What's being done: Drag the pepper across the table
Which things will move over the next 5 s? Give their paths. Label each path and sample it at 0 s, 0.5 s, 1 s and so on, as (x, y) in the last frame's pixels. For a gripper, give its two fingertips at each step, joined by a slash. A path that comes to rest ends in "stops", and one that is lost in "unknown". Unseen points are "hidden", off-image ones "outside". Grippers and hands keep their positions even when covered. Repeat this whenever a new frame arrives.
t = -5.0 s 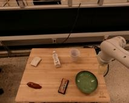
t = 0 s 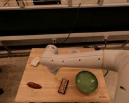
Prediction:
robot's right gripper: (60, 80)/(50, 69) (55, 81)/(45, 71) (52, 82)/(43, 72) (49, 82)/(39, 72) (46, 82)/(36, 73) (42, 84)/(33, 75) (41, 84)/(33, 75) (41, 84)/(33, 75) stops

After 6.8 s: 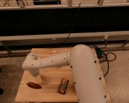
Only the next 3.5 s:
dark red pepper: (34, 86) (34, 86) (34, 86) (34, 85) (32, 85) (34, 82) (38, 79) (41, 77)
robot's right gripper: (40, 83)/(33, 73) (40, 84)/(33, 74) (39, 88)/(32, 77) (37, 90)/(30, 79) (36, 88)/(31, 82) (33, 85)/(32, 84) (39, 80)/(39, 79) (43, 77)/(43, 76)

